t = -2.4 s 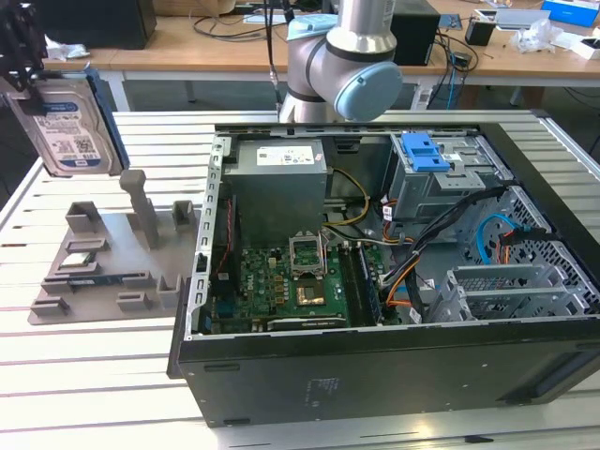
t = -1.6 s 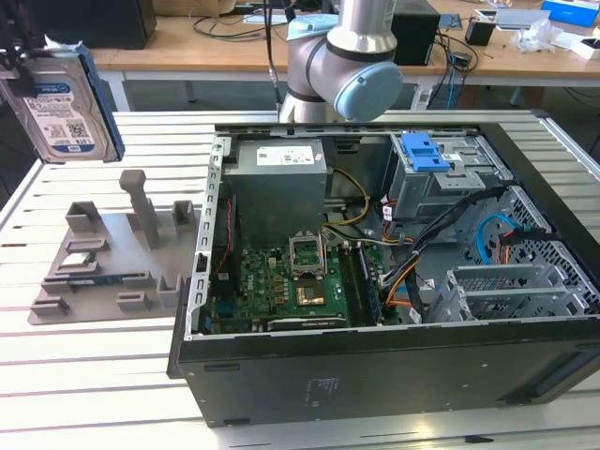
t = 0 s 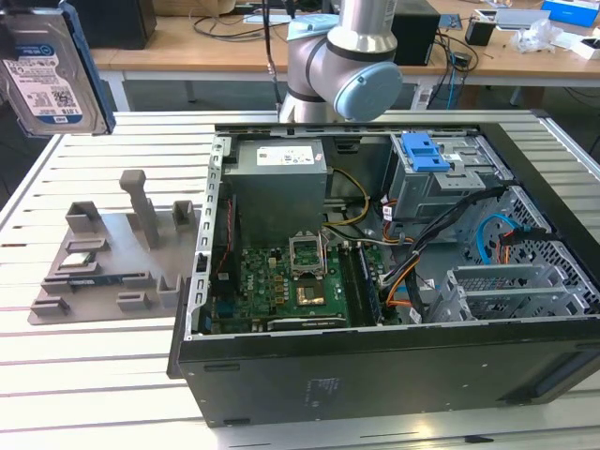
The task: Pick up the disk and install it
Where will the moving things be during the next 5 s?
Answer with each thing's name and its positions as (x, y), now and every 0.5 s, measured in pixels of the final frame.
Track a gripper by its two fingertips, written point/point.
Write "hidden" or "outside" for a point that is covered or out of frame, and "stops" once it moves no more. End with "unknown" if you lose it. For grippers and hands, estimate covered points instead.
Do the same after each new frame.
hard disk in blue caddy: (45, 72) (37, 54) (31, 40) (32, 37) (33, 34) (34, 31) (39, 29) (51, 29) (70, 29) (92, 29) (112, 29)
black robot gripper: (7, 59)/(15, 52) outside outside outside outside outside outside (15, 11)/(24, 5) (30, 12)/(39, 5) (56, 12)/(64, 5) (78, 12)/(85, 6)

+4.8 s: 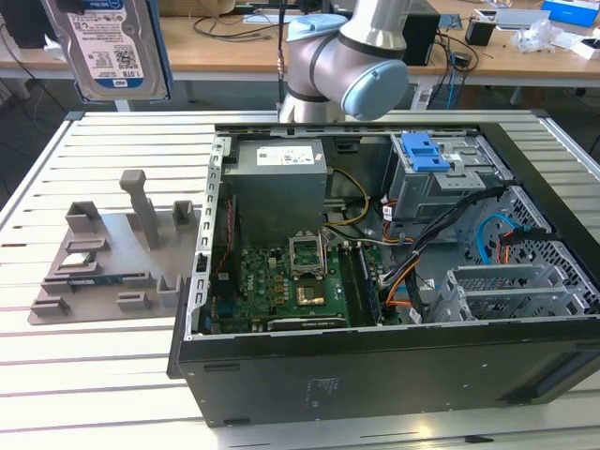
hard disk in blue caddy: (106, 29) (122, 29) (138, 29) (153, 29) (163, 29) (174, 29) (190, 29) (206, 30) (228, 31) (255, 32) (282, 33)
black robot gripper: (71, 12)/(79, 6) (89, 13)/(95, 6) (106, 13)/(112, 6) (123, 13)/(128, 6) (134, 13)/(139, 6) (146, 13)/(151, 6) (163, 13)/(167, 6) (180, 14)/(184, 6) (205, 15)/(208, 7) (233, 16)/(235, 8) (261, 18)/(263, 9)

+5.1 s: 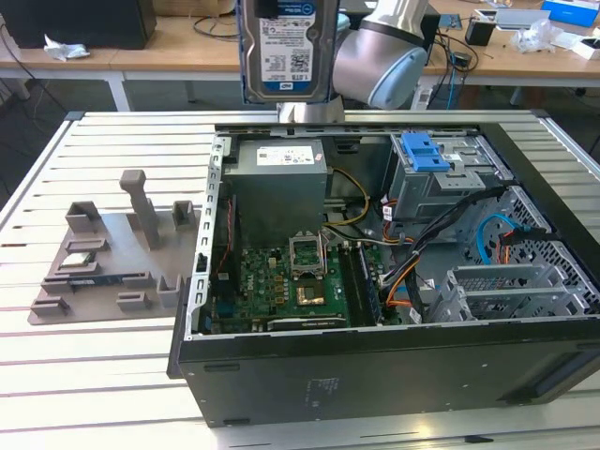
hard disk in blue caddy: (288, 33) (313, 34) (343, 36) (363, 38) (382, 43) (399, 48) (412, 54) (417, 62) (422, 69) (426, 77) (426, 83)
black robot gripper: (267, 18)/(268, 9) (295, 19)/(295, 10) (327, 20)/(326, 12) (350, 22)/(348, 14) (370, 27)/(368, 18) (388, 32)/(386, 23) (401, 38)/(398, 28) (406, 45)/(403, 35) (411, 52)/(407, 42) (414, 60)/(410, 49) (413, 66)/(410, 56)

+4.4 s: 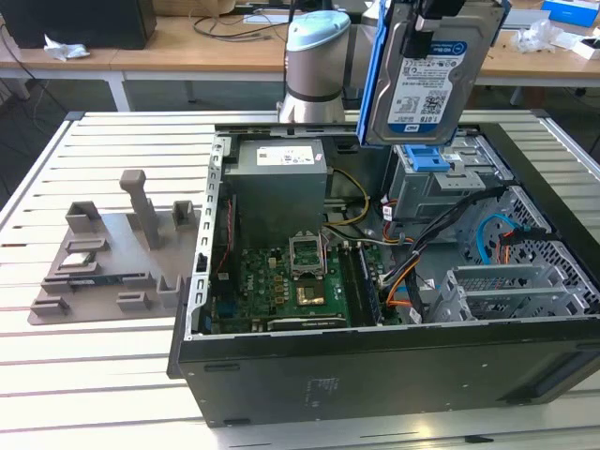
hard disk in blue caddy: (426, 75) (426, 82) (426, 86) (426, 90) (430, 101) (435, 112) (440, 122) (443, 130) (446, 137) (449, 144) (453, 152)
black robot gripper: (414, 58)/(411, 48) (413, 66)/(410, 55) (413, 69)/(410, 59) (413, 73)/(410, 63) (418, 84)/(413, 74) (423, 96)/(418, 85) (427, 105)/(422, 94) (430, 113)/(425, 102) (433, 121)/(428, 109) (436, 129)/(431, 117) (439, 137)/(434, 124)

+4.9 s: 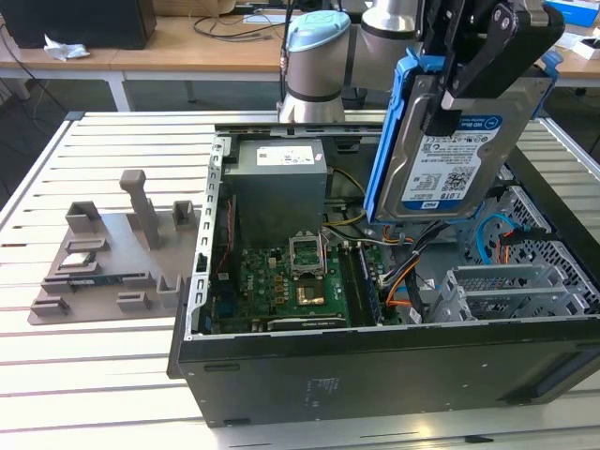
hard disk in blue caddy: (452, 150) (456, 158) (460, 167) (466, 177) (472, 186) (473, 186) (478, 186) (492, 187) (506, 188) (515, 188) (525, 188)
black robot gripper: (439, 135)/(433, 123) (442, 144)/(437, 131) (446, 152)/(440, 139) (451, 164)/(446, 151) (457, 173)/(452, 160) (458, 174)/(452, 161) (464, 175)/(458, 162) (479, 176)/(473, 163) (496, 176)/(488, 163) (505, 176)/(497, 163) (516, 176)/(507, 163)

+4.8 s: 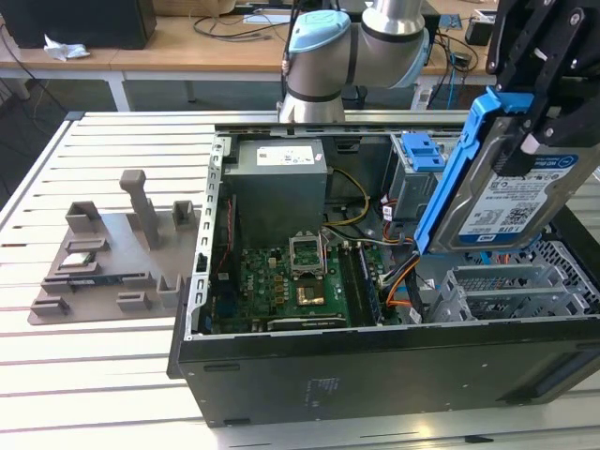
hard disk in blue caddy: (520, 188) (531, 190) (541, 192) (549, 197) (554, 203) (560, 208) (565, 214) (567, 217) (567, 217) (565, 219) (560, 225)
black robot gripper: (511, 175)/(502, 162) (523, 178)/(514, 165) (535, 181)/(526, 168) (544, 186)/(534, 173) (550, 193)/(541, 180) (557, 200)/(547, 186) (564, 206)/(553, 193) (566, 209)/(556, 196) (566, 209)/(556, 196) (564, 211)/(554, 198) (558, 217)/(548, 204)

